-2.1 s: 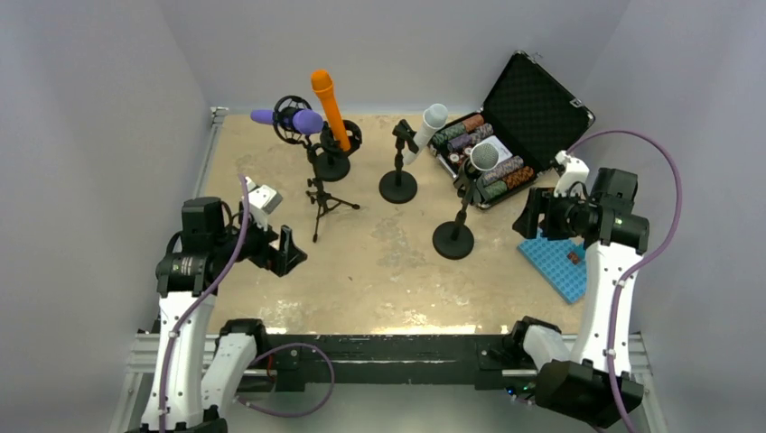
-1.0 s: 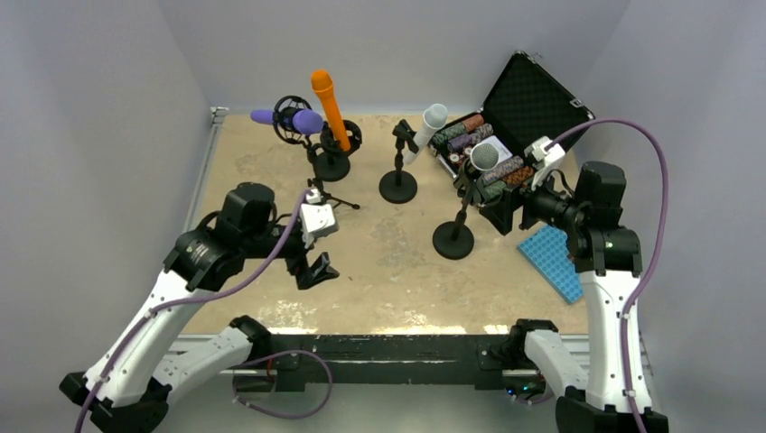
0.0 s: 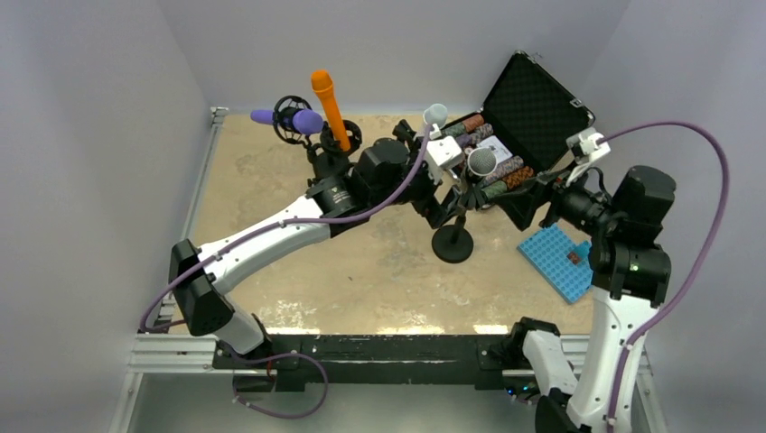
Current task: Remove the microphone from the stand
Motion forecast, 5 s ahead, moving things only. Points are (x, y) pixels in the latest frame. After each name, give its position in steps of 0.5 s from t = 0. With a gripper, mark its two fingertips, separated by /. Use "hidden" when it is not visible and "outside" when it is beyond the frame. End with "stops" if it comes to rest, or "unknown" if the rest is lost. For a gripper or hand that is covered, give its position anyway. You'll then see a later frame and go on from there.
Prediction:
black microphone with silver head: (479, 173) (479, 173) (474, 175) (469, 177) (464, 179) stops
round-base stand with ring holder: (457, 225) (457, 225) (454, 226) (450, 226) (445, 227) stops
robot's left gripper: (443, 176)/(464, 209) (458, 183)/(487, 210) (460, 187)/(485, 206) (445, 188)/(456, 213) (436, 185)/(446, 219) (440, 178)/(462, 205) (444, 186)/(453, 207) (429, 182)/(434, 218) (437, 175)/(454, 204) (435, 184)/(448, 211) (436, 176)/(448, 206)
robot's right gripper: (495, 196)/(521, 181) (509, 181)/(540, 175) (518, 174)/(552, 174) (520, 170)/(554, 166) (500, 198)/(528, 175) (512, 175)/(545, 160) (512, 165)/(545, 152) (494, 187)/(516, 161) (493, 187)/(516, 162) (481, 194)/(496, 162) (460, 182)/(466, 148)

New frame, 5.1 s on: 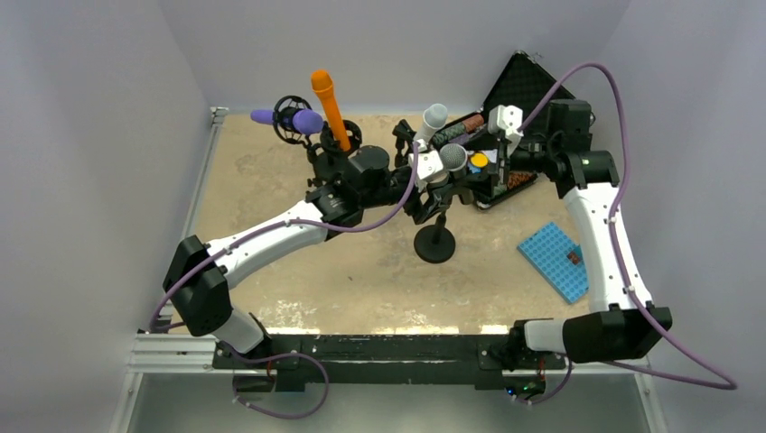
black microphone with silver head: (460, 176) (460, 175) (460, 174) (460, 173) (461, 172) (462, 171) (462, 171) (462, 171) (462, 171) (490, 128) (520, 124)
robot's left gripper: (436, 175)/(449, 205) (436, 176)/(448, 203) (439, 181)/(447, 201) (440, 183)/(447, 203) (443, 178)/(454, 203) (446, 183)/(454, 202) (441, 167)/(458, 199) (445, 169)/(459, 198) (448, 185)/(453, 196) stops
robot's right gripper: (453, 180)/(458, 148) (446, 172)/(448, 157) (448, 171)/(450, 156) (448, 172)/(451, 157) (448, 170)/(452, 155) (449, 169)/(452, 154) (449, 168)/(452, 153) (448, 167)/(452, 153) (449, 168)/(453, 154) (461, 138)/(467, 124) (525, 80)/(541, 64)

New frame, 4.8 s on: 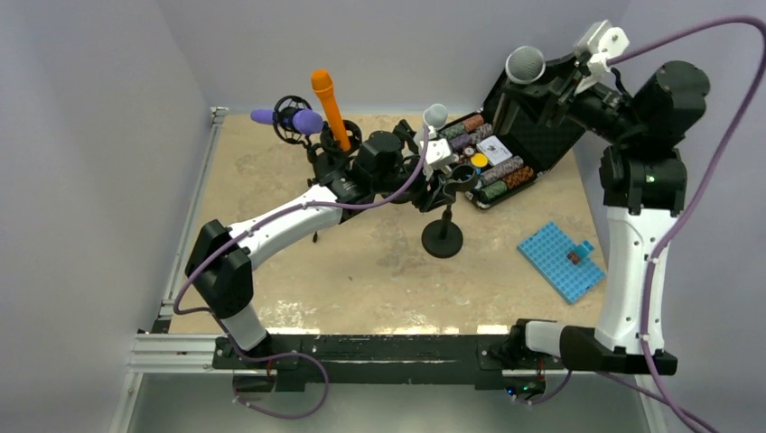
black microphone with silver head: (513, 92) (535, 190) (530, 257) (523, 268) (523, 272) (523, 273) (519, 274) (514, 276) (507, 280) (495, 285) (487, 291)
round-base stand with ring holder: (446, 216) (446, 216) (446, 216) (446, 217) (446, 219) (442, 224) (442, 224) (440, 226) stops
robot's left gripper: (447, 180)/(455, 199) (447, 180)/(455, 199) (447, 180)/(454, 199) (447, 180)/(454, 199) (446, 182)/(452, 202) (446, 186)/(451, 206) (442, 181)/(453, 213) (443, 187)/(449, 208) (441, 194)/(447, 212) (439, 199)/(444, 217) (437, 201)/(442, 219)
robot's right gripper: (505, 84)/(518, 67) (524, 167)/(536, 160) (515, 239)/(525, 235) (509, 255)/(518, 251) (508, 238)/(532, 229) (494, 164)/(516, 154) (464, 167)/(477, 162) (462, 180)/(470, 179) (460, 184)/(462, 183) (457, 188)/(459, 187) (455, 191)/(457, 190)

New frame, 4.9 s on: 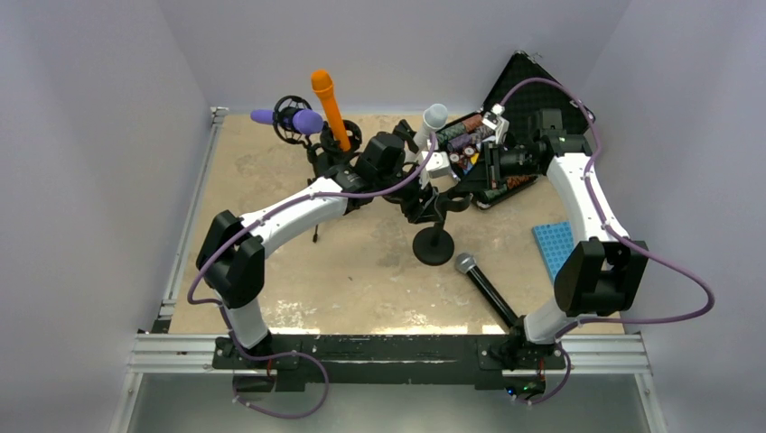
black microphone with silver head: (487, 291) (490, 289) (494, 285) (500, 281) (500, 281) (497, 282) stops
round-base stand with ring holder: (438, 231) (438, 232) (438, 231) (439, 229) (438, 228) (439, 227) (463, 216) (492, 209) (515, 212) stops
robot's left gripper: (437, 201)/(442, 219) (437, 201)/(441, 219) (431, 199)/(437, 226) (422, 179)/(431, 215) (394, 188)/(406, 223) stops
robot's right gripper: (455, 191)/(457, 190) (456, 193)/(458, 192) (456, 197)/(463, 192) (461, 183)/(470, 158) (447, 207)/(443, 174) (440, 212)/(439, 196) (458, 201)/(461, 190) (496, 186)/(503, 177) (532, 182)/(542, 176) stops

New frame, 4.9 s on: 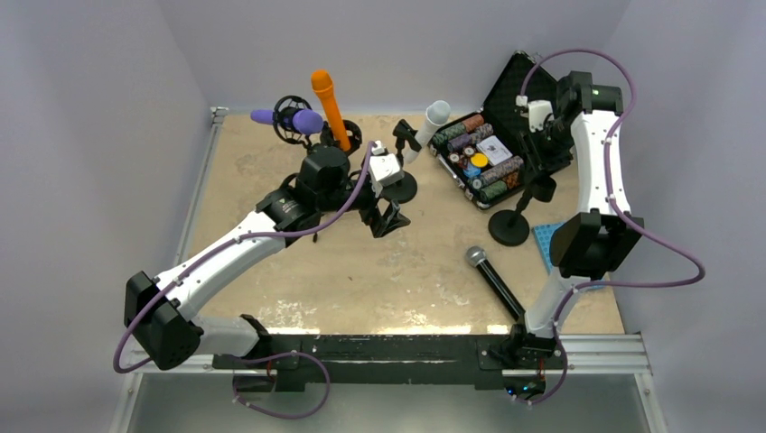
black microphone with silver head: (494, 285) (494, 285) (497, 284) (497, 283) (497, 283) (497, 283) (500, 284) (516, 280) (521, 279) (517, 280) (509, 284)
white microphone: (425, 132) (425, 132) (425, 132) (425, 132) (425, 132) (440, 134) (457, 161) (432, 201) (425, 214) stops
round-base stand with spring clip: (400, 169) (400, 169) (400, 169) (400, 169) (400, 169) (418, 175) (455, 209) (405, 245) (400, 254) stops
robot's left gripper: (395, 186)/(409, 220) (398, 176)/(412, 212) (400, 156)/(413, 197) (395, 163)/(406, 204) (391, 162)/(403, 203) (385, 164)/(397, 205) (381, 180)/(388, 222) (384, 193)/(392, 232) (387, 212)/(390, 248) (401, 213)/(403, 240) (401, 220)/(402, 240)
robot's right gripper: (529, 182)/(540, 179) (521, 181)/(552, 171) (513, 148)/(545, 129) (455, 143)/(469, 115) (419, 135)/(429, 112) (420, 130)/(426, 116) (438, 171)/(439, 149) (421, 209)/(419, 189) (417, 224)/(413, 205) stops

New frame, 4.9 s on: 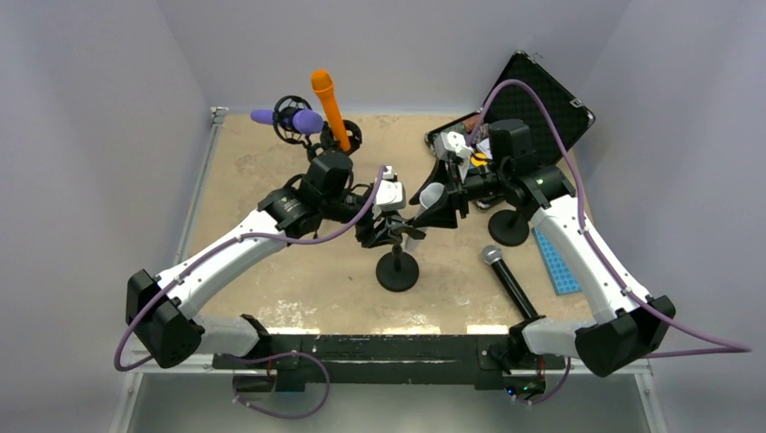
black microphone with silver head: (510, 283) (500, 287) (501, 286) (502, 286) (502, 286) (501, 286) (498, 288) (495, 290) (493, 293) (492, 296) (491, 299)
white microphone: (424, 214) (424, 214) (438, 199) (469, 193) (501, 223) (518, 253) (513, 255) (509, 258) (507, 264) (506, 273) (505, 280)
round-base stand with spring clip: (400, 257) (400, 257) (423, 245) (414, 260) (412, 261) stops
robot's right gripper: (413, 221)/(410, 202) (413, 222)/(410, 203) (428, 205)/(427, 185) (451, 191)/(453, 170) (477, 225)/(483, 208) (489, 247)/(499, 236) (486, 245)/(500, 236) (487, 252)/(501, 243) (476, 242)/(501, 229) (465, 279)/(470, 249) (464, 293)/(466, 260)

